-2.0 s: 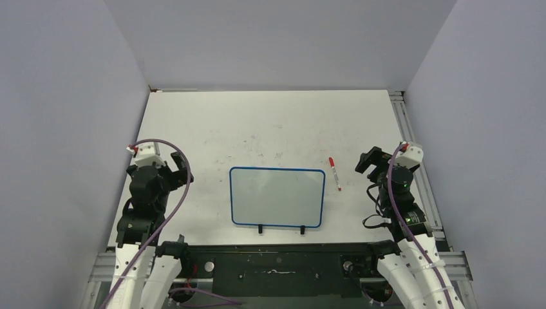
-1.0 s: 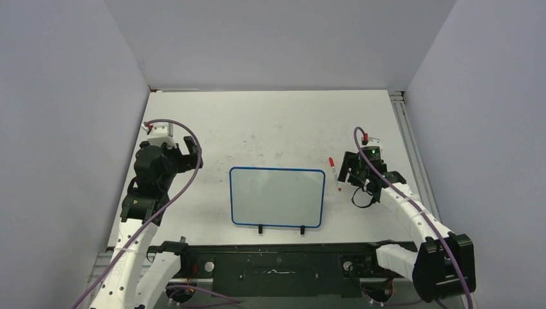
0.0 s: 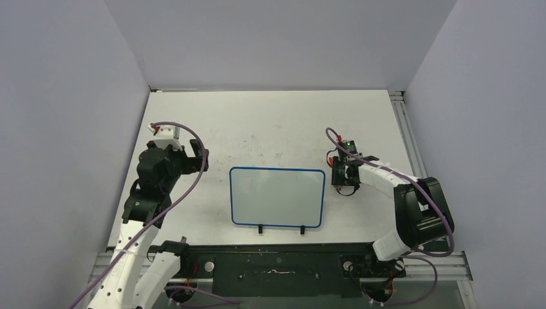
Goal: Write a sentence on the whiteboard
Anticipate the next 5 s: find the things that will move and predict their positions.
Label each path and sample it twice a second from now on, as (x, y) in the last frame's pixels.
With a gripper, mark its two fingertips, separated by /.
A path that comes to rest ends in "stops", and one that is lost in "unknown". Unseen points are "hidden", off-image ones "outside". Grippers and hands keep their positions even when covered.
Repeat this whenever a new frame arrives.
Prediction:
white marker pen: (335, 175) hidden (343, 132) (286, 155) (264, 192) (264, 211) (265, 227) (265, 231) hidden (269, 217) (271, 218)
red marker cap: (332, 162) hidden (343, 117) (277, 138) (249, 179) hidden hidden hidden hidden hidden hidden
robot's left gripper: (180, 150)/(207, 150) (180, 150)/(208, 150) (181, 149)/(209, 151) (210, 155)/(234, 173) (222, 175)/(238, 202) (237, 196)/(242, 228) (247, 212)/(248, 234) (250, 219)/(249, 231) (247, 227)/(247, 230) (253, 220)/(253, 223) (259, 214)/(259, 217)
robot's right gripper: (334, 183)/(341, 184) (334, 180)/(337, 180) (339, 144)/(343, 144) (289, 164)/(292, 163) (269, 202)/(271, 200) (269, 224)/(270, 222) (271, 234)/(272, 232) (271, 237)/(272, 235) (270, 236)/(273, 232) (277, 231)/(290, 214) (269, 223)/(281, 211)

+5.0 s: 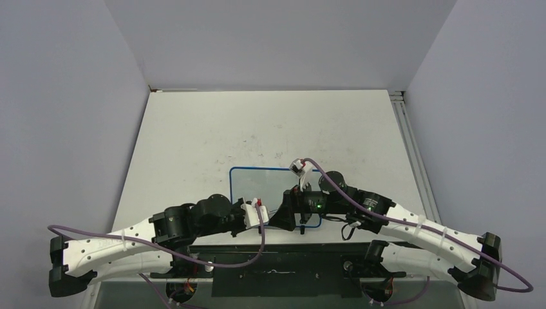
white marker pen: (271, 219) hidden hidden (276, 213) (279, 209) (284, 203) (294, 191) (322, 152) (330, 146) stops
robot's left gripper: (259, 214)/(260, 218) (261, 218)/(262, 221) (261, 219)/(262, 222) (262, 219)/(262, 222) (268, 209)/(269, 212) (260, 210)/(261, 213) (250, 196)/(251, 199) (218, 146)/(221, 147) (197, 156)/(199, 156) (208, 178)/(210, 177) (203, 177)/(211, 176)
robot's right gripper: (269, 223)/(281, 211) (267, 223)/(273, 216) (268, 221)/(271, 217) (269, 218)/(271, 216) (278, 208)/(279, 206) (285, 203)/(287, 200) (293, 193)/(295, 191) (318, 150)/(322, 149) (327, 143)/(331, 143) stops

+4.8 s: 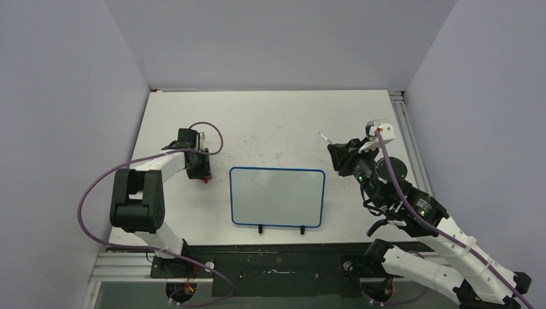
white marker pen: (333, 145) (331, 146) (312, 155) (280, 179) (257, 194) (254, 189) (253, 186) stops
robot's left gripper: (203, 177)/(210, 176) (195, 173)/(211, 171) (190, 159)/(212, 157) (204, 165)/(222, 165) (220, 172)/(231, 173) (227, 176)/(233, 176) (231, 179)/(234, 179) stops
robot's right gripper: (330, 145)/(334, 145) (328, 146)/(332, 145) (313, 154)/(316, 153) (278, 182)/(281, 179) (253, 195)/(257, 193) (252, 185)/(255, 183) (248, 185)/(252, 183) (247, 185)/(251, 182) (248, 183)/(251, 181) stops

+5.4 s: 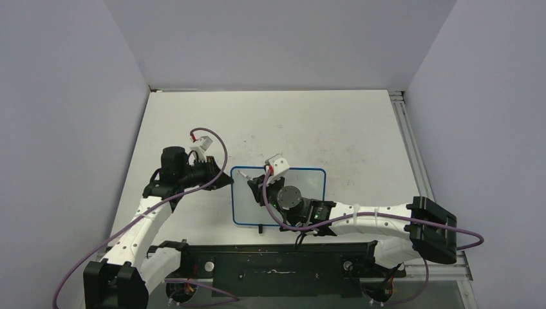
white marker pen: (252, 182) (253, 184) (256, 187) (258, 189) (258, 187) (258, 184) (254, 187) (253, 188) (255, 188) (259, 190) (260, 190)
robot's right gripper: (250, 181)/(253, 179) (250, 188)/(254, 186) (252, 194)/(255, 192) (255, 190)/(258, 188) (255, 185)/(258, 183) (255, 184)/(259, 182) (251, 186)/(255, 184) (250, 187)/(253, 185) (253, 187)/(256, 185) (258, 189)/(262, 188) (257, 191)/(261, 189)

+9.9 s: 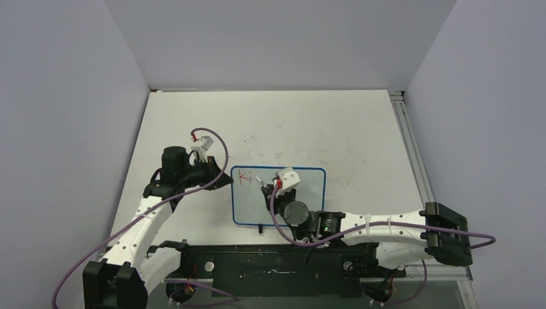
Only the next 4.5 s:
white marker pen: (265, 187) (266, 186) (265, 189) (266, 189) (266, 187) (269, 186) (270, 194) (273, 193) (275, 191) (276, 188)
robot's right gripper: (263, 187)/(267, 185) (264, 185)/(268, 183) (264, 189)/(267, 187) (263, 189)/(267, 188) (264, 187)/(268, 185) (267, 186)/(271, 185) (268, 194)/(272, 193) (270, 195)/(274, 193) (273, 191)/(277, 189) (275, 188)/(279, 186)

